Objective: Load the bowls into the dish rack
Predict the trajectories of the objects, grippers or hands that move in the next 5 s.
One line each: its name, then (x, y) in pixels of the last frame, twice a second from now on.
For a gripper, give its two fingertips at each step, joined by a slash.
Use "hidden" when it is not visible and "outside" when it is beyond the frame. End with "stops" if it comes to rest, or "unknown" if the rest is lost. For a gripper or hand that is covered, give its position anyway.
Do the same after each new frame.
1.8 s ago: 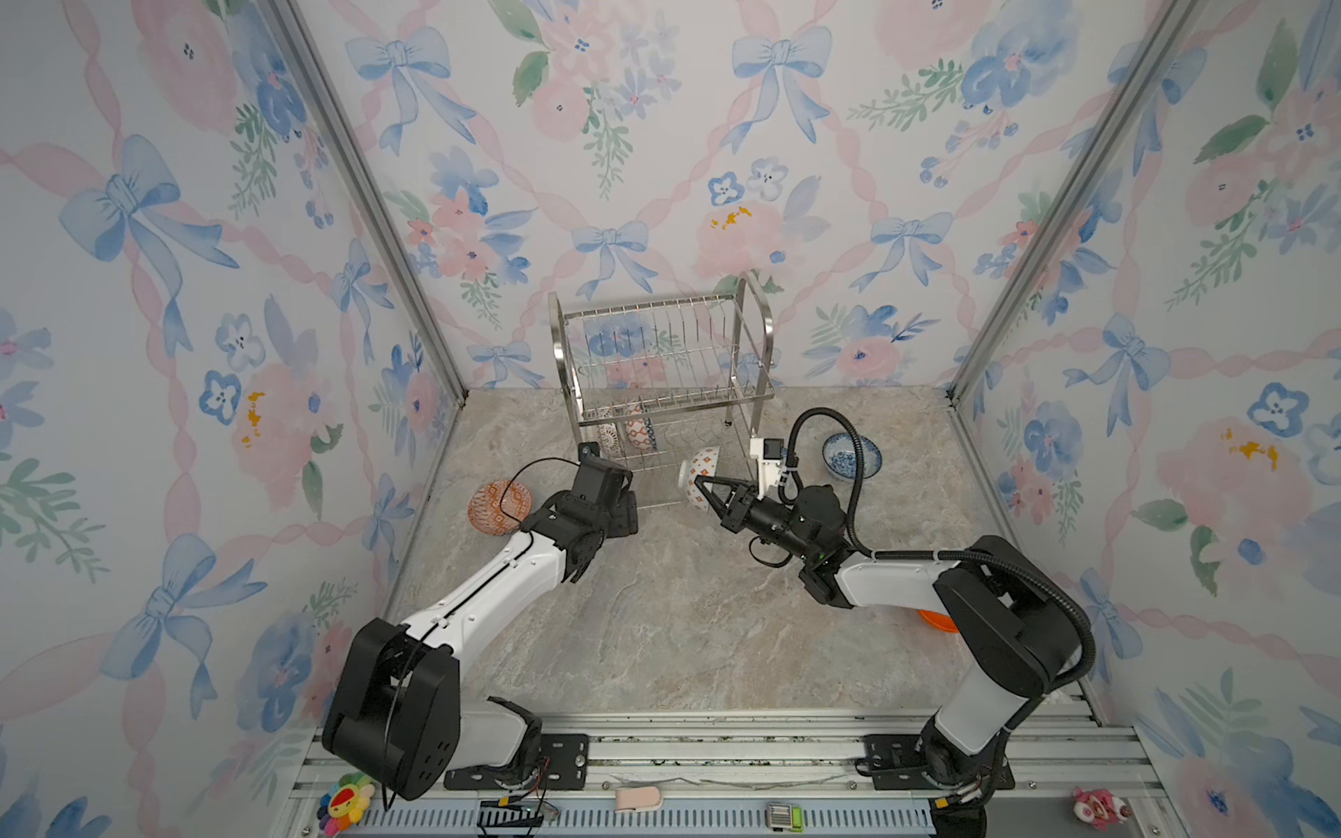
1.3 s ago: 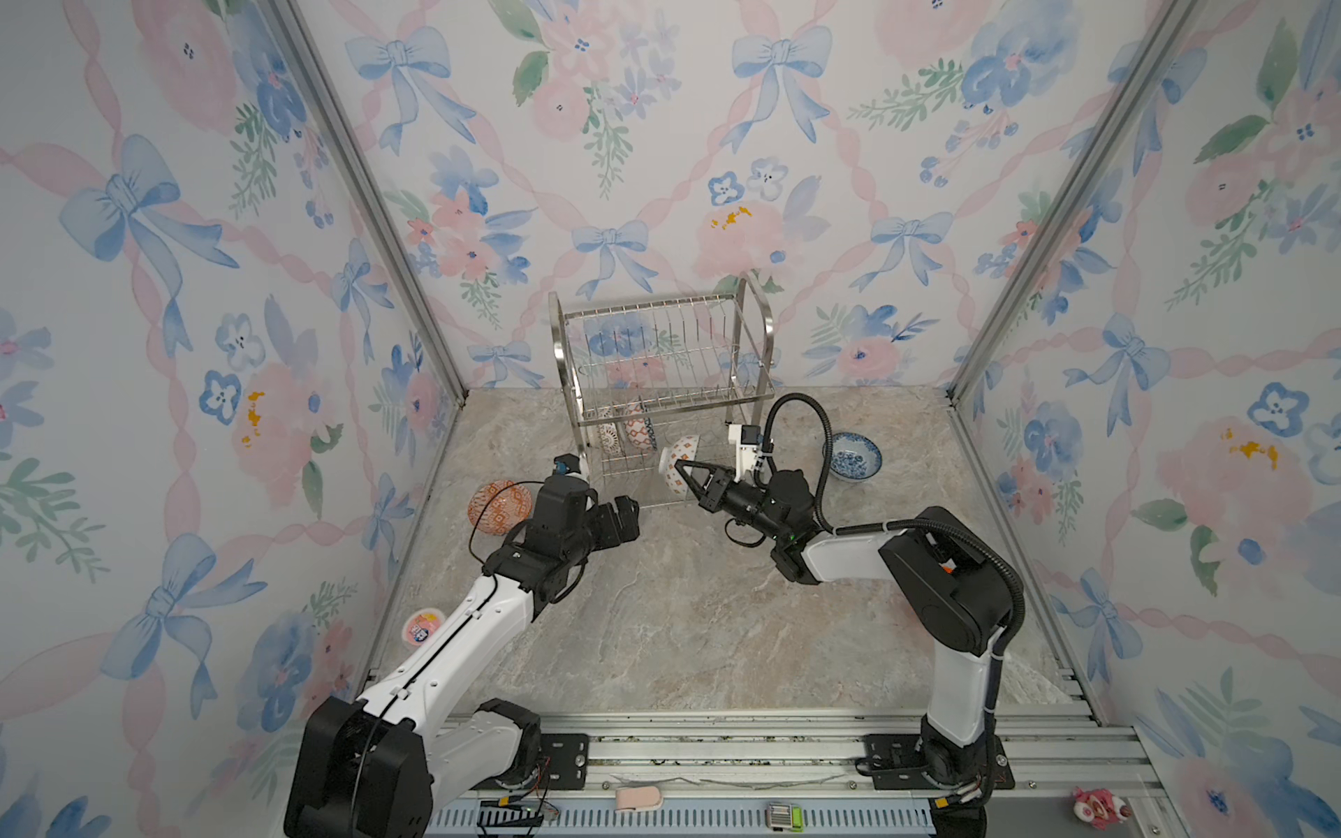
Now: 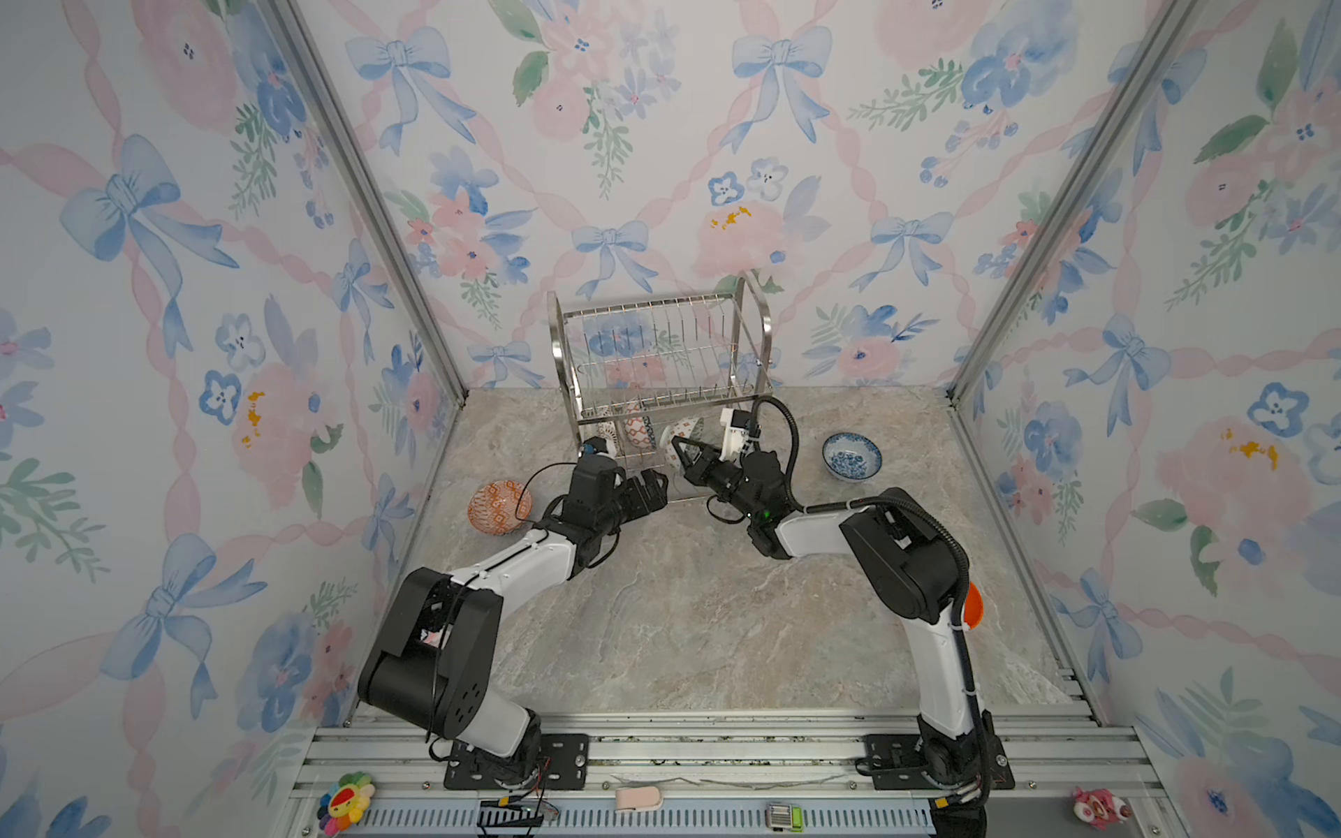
white bowl with small dark motifs: (679, 438) (680, 431) (673, 427) (667, 425) (662, 423) stops
robot's right gripper: (675, 438)/(676, 439) (670, 429)/(671, 430) (664, 424)/(665, 425) (667, 424)/(668, 424) (660, 420)/(661, 420) (657, 416)/(658, 416) (654, 414)/(655, 414) stops

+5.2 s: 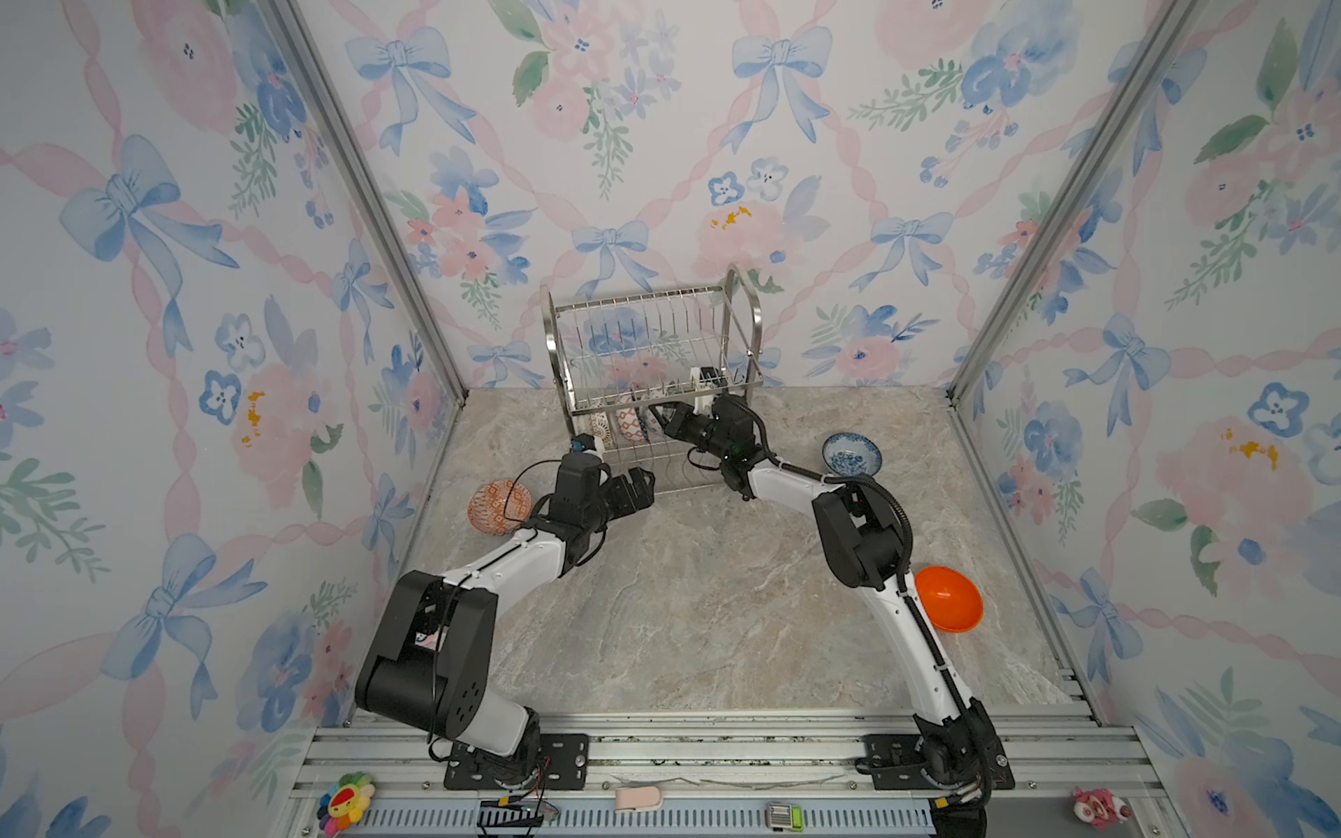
robot's right gripper: (652, 406)/(655, 407) (653, 409)/(657, 410) (658, 412)/(663, 413) (661, 414)/(666, 416) (661, 419)/(668, 421) (662, 426)/(670, 428) (665, 430)/(674, 432) (668, 434)/(678, 434) (670, 434)/(681, 434) stops

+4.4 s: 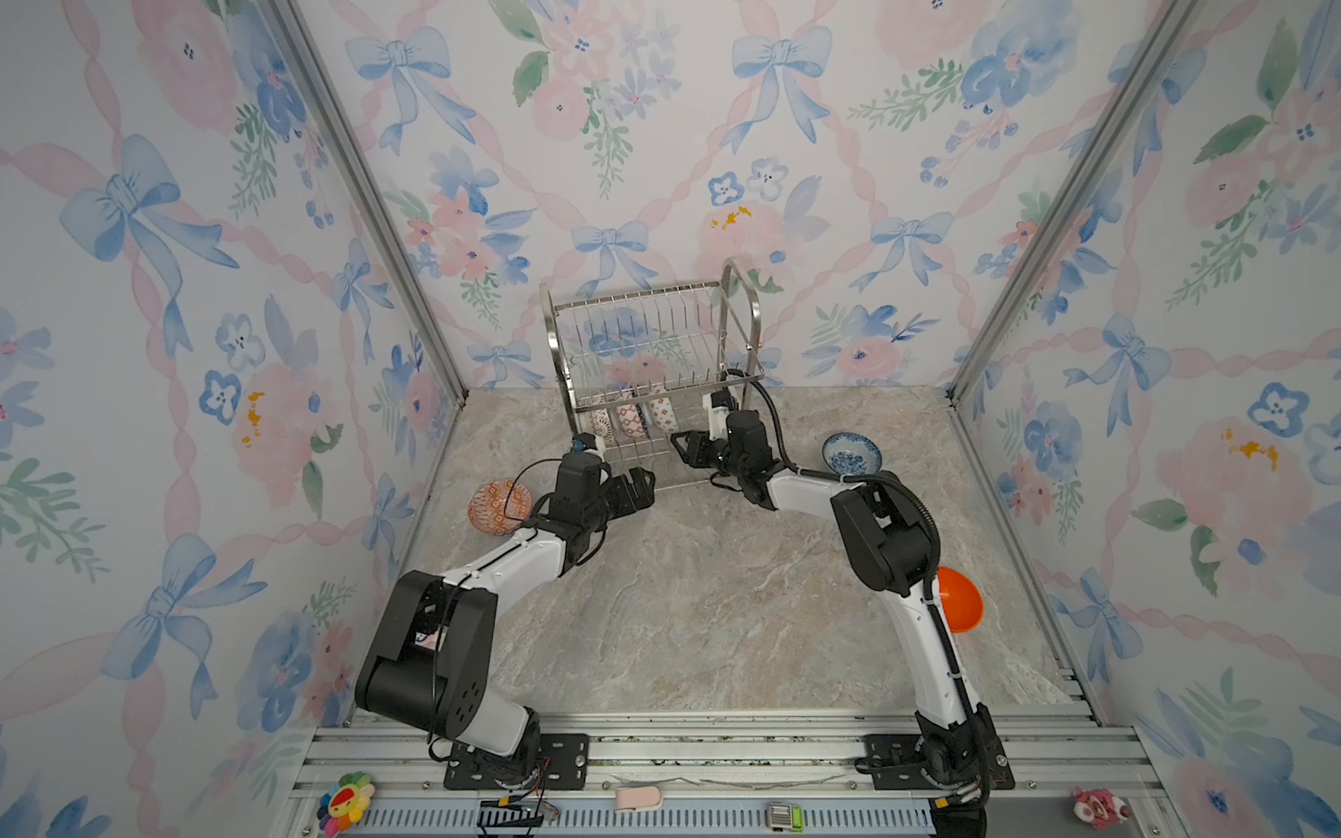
robot's left gripper: (611, 488)/(651, 475) (611, 488)/(650, 475) (613, 491)/(653, 478) (616, 501)/(658, 488) (615, 503)/(657, 491) (614, 514)/(657, 503) (620, 519)/(663, 511) (643, 526)/(686, 522) (692, 505)/(735, 505) (707, 502)/(749, 504) (709, 499)/(751, 501)
robot's right gripper: (672, 436)/(686, 437) (673, 440)/(689, 441) (671, 445)/(689, 446) (675, 453)/(695, 454) (670, 462)/(694, 462) (674, 465)/(705, 464) (678, 483)/(716, 475) (771, 486)/(823, 483) (818, 454)/(866, 460) (813, 452)/(843, 456) (813, 457)/(833, 459)

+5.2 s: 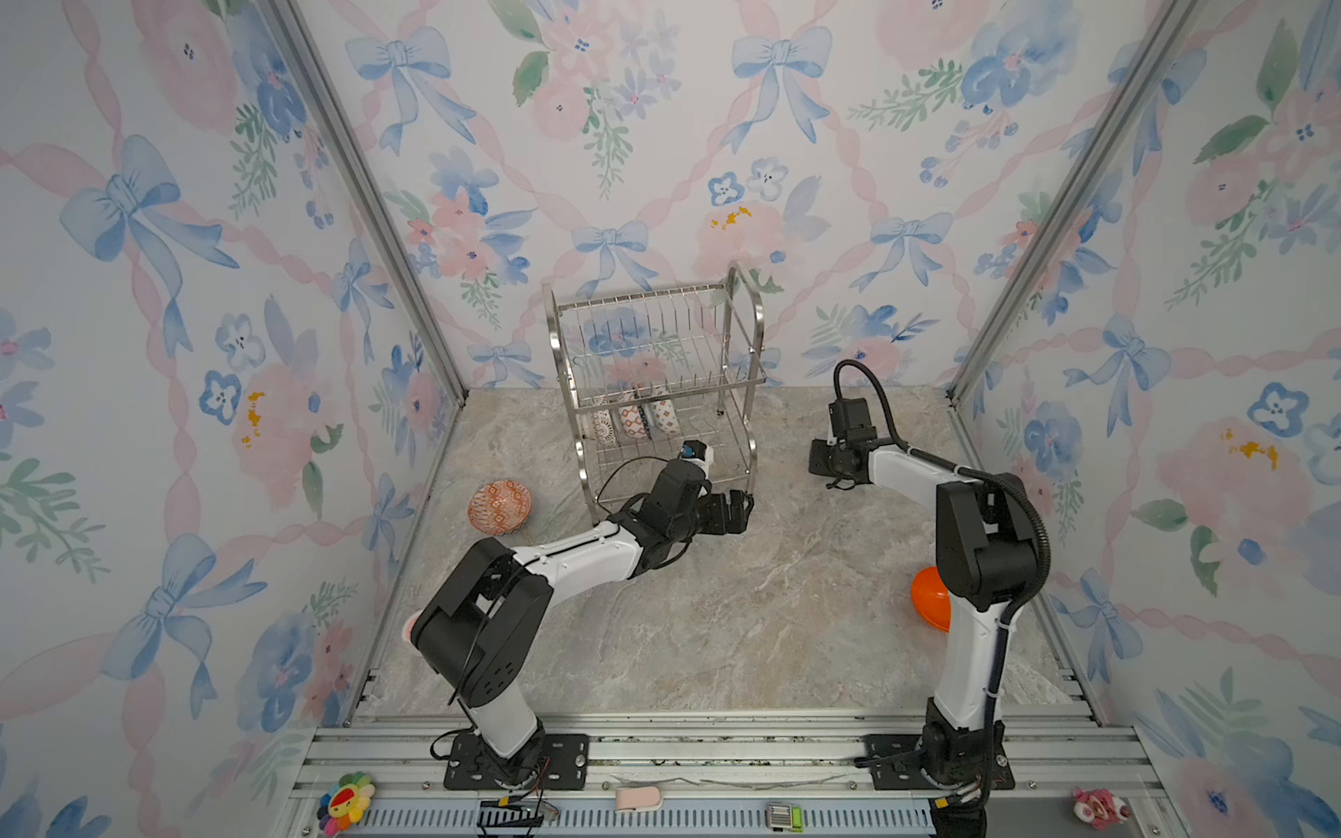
blue and white floral bowl: hidden (851, 459) (810, 463) (758, 468) (707, 470) (656, 468) (622, 461) (614, 461) stops
robot's left gripper: (709, 499)/(751, 501) (707, 499)/(750, 500) (691, 495)/(735, 496) (621, 490)/(660, 479) (582, 495)/(614, 475) stops
robot's right gripper: (816, 459)/(831, 461) (824, 459)/(830, 460) (824, 469)/(826, 469) (771, 469)/(772, 469) (689, 475)/(691, 475) (653, 463)/(654, 463) (624, 456)/(625, 456) (615, 455)/(616, 455) stops

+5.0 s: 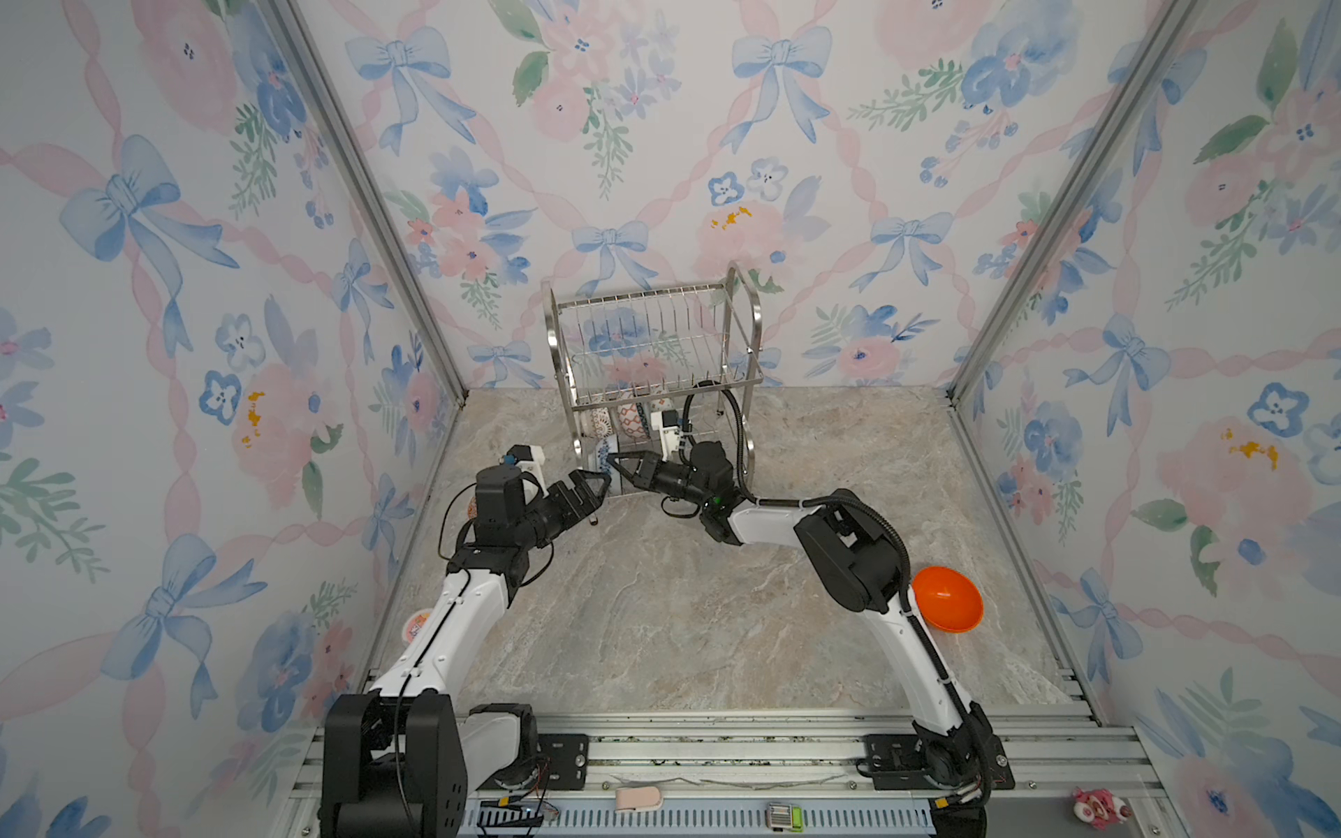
red patterned bowl with blue zigzag exterior: (499, 505) (499, 505) hidden hidden (499, 505) (499, 505) (498, 513) (501, 522) (529, 538) (583, 555) (666, 553)
robot's left gripper: (578, 498)/(607, 477) (577, 500)/(607, 478) (532, 505)/(570, 479) (502, 513)/(545, 488) (509, 504)/(552, 491) (513, 515)/(543, 508) (522, 520)/(537, 516) (525, 514)/(525, 514) (550, 531)/(550, 531) (615, 556)/(615, 556) (701, 562)/(701, 562)
robot's right gripper: (609, 457)/(609, 458) (608, 461)/(615, 463) (616, 460)/(630, 462) (634, 471)/(652, 467) (645, 504)/(670, 487) (694, 489)/(721, 477) (704, 484)/(730, 475) (714, 482)/(740, 476) (737, 470)/(763, 467) (753, 466)/(781, 463) (787, 459)/(818, 462)

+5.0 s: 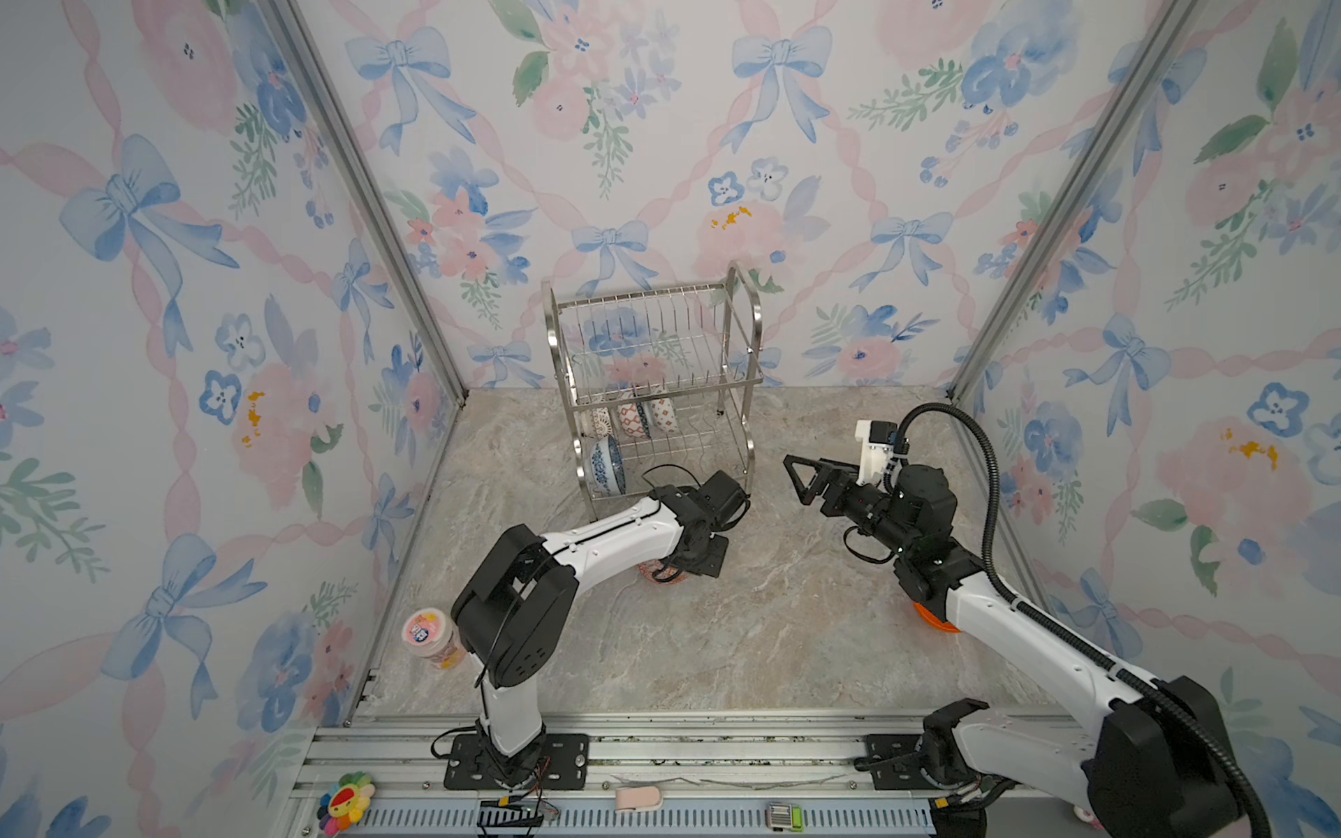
red patterned bowl with blue zigzag exterior: (666, 553) (700, 549) (700, 543) (700, 541) hidden hidden hidden (712, 513) (673, 482) (654, 469) (643, 462)
robot's left gripper: (701, 562)/(701, 562) (728, 560)/(735, 562) (721, 544)/(753, 554) (611, 477)/(662, 476) (558, 492)/(596, 472) (565, 488)/(599, 468) (566, 488)/(599, 467) (568, 494)/(600, 472) stops
robot's right gripper: (787, 459)/(818, 462) (803, 471)/(837, 476) (792, 483)/(829, 484) (722, 519)/(765, 502) (661, 569)/(695, 541) (667, 565)/(688, 548) (677, 551)/(679, 549) (684, 527)/(687, 526) (661, 477)/(663, 477) (646, 463)/(647, 463) (637, 451)/(638, 451)

